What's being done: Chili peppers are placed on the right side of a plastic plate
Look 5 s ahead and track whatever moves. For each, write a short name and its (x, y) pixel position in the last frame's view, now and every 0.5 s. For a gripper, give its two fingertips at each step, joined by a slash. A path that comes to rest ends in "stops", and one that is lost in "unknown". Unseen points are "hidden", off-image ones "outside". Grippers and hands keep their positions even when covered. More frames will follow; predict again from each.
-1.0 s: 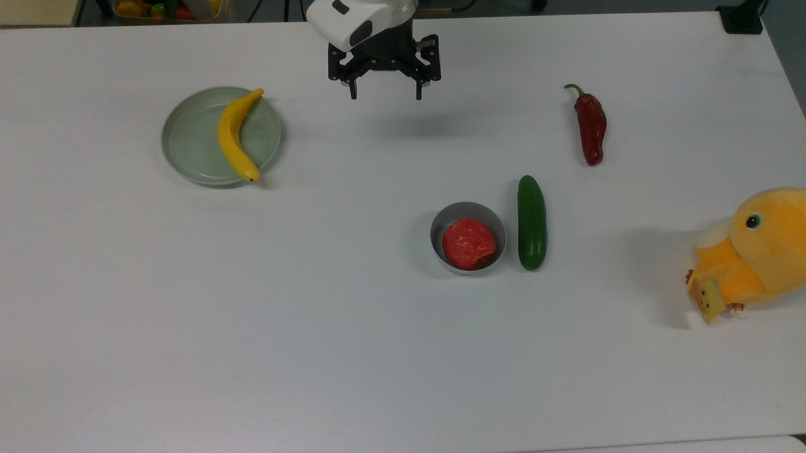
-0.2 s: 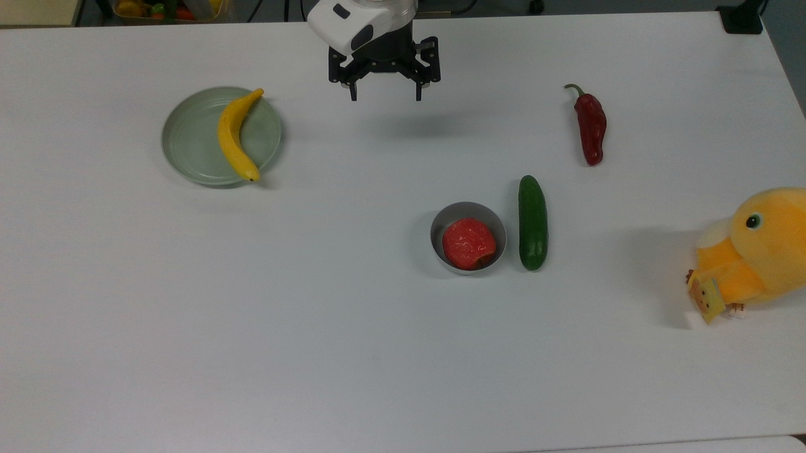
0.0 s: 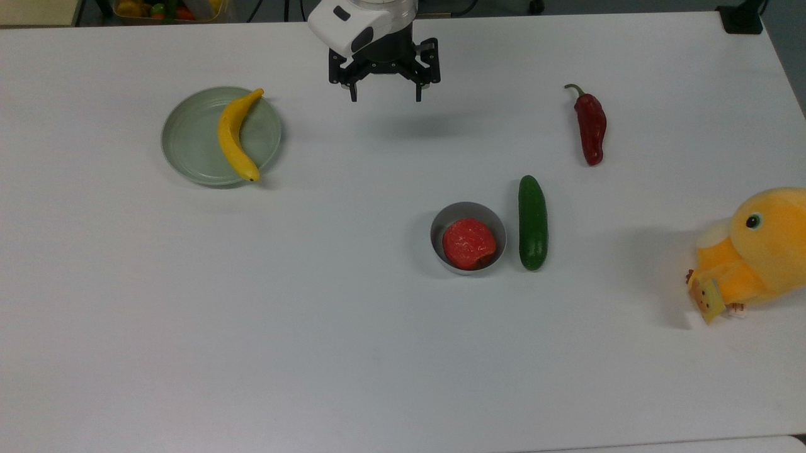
red chili pepper: (591, 126) (591, 126) (591, 126) (591, 126) (591, 126) (591, 126) (591, 126) (591, 126) (588, 126) (577, 128) (561, 129)
gripper: (358, 97)/(416, 96) (358, 98)/(416, 97) (358, 98)/(416, 97) (361, 97)/(419, 97) (393, 92)/(451, 93) (476, 78)/(532, 79) (538, 96)/(595, 94) (566, 109)/(617, 106) (566, 125)/(615, 121) (577, 132)/(596, 130) (574, 135)/(594, 133)

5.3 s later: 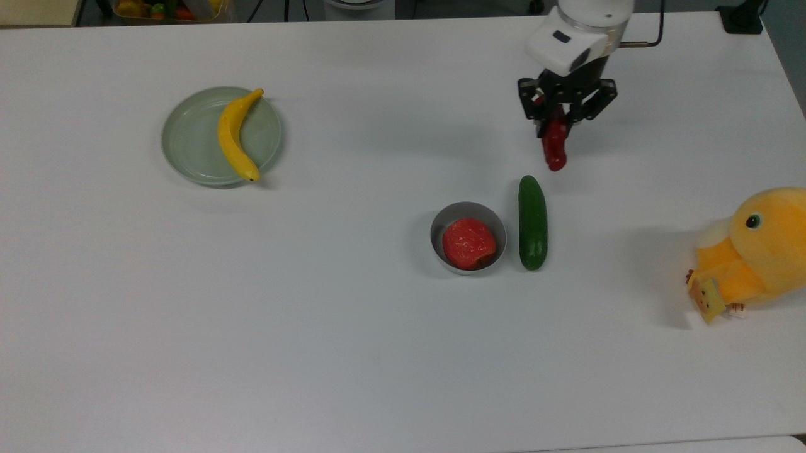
red chili pepper: (553, 130) (462, 145) (351, 156) (252, 140) (161, 119) (136, 129) (140, 141) stops
gripper: (542, 134)/(564, 134) (451, 149)/(474, 153) (355, 159)/(378, 164) (234, 141)/(258, 146) (148, 114)/(172, 118) (127, 135)/(148, 138) (111, 134)/(162, 142) (127, 141)/(184, 156) (202, 104)/(262, 115) (293, 79)/(357, 82) (325, 80)/(387, 82)

